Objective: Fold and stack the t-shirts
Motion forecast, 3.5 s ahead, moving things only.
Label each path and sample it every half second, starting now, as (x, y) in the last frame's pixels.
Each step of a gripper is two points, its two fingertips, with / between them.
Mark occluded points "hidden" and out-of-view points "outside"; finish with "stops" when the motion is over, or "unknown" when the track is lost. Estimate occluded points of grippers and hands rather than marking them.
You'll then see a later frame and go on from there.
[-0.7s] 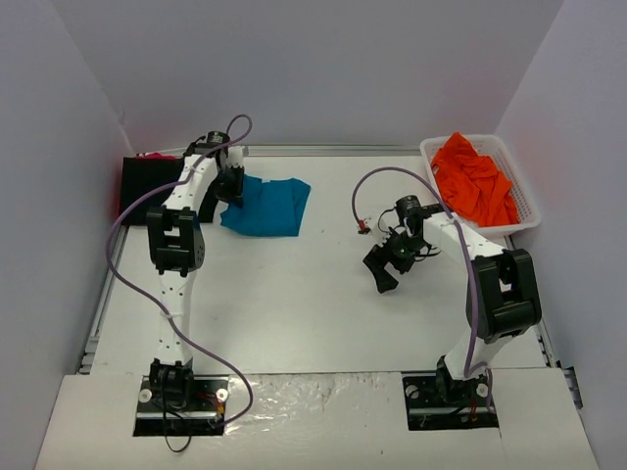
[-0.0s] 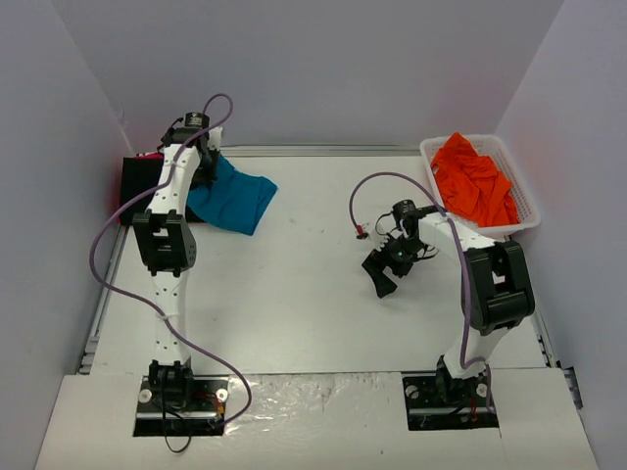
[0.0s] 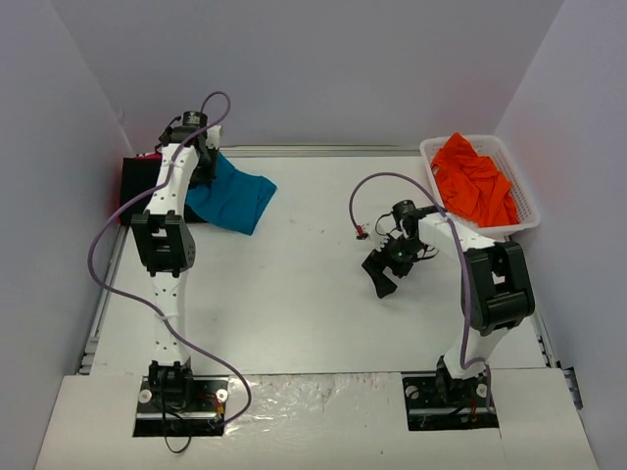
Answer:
teal folded t-shirt: (229, 197) (208, 187) (197, 183) (188, 181) (179, 178) (176, 180) stops
robot's left gripper: (209, 186)/(210, 187) (193, 177)/(194, 177) (180, 169)/(180, 169) (172, 161)/(172, 161) (152, 164)/(153, 164) (143, 162)/(151, 164) (127, 166)/(147, 170) (148, 207)/(178, 214)
robot's right gripper: (379, 297)/(392, 277) (380, 298)/(393, 279) (380, 298)/(393, 279) (380, 298)/(393, 279) (380, 298)/(394, 279) (379, 298)/(394, 279) (379, 297)/(394, 279) (383, 258)/(402, 234)

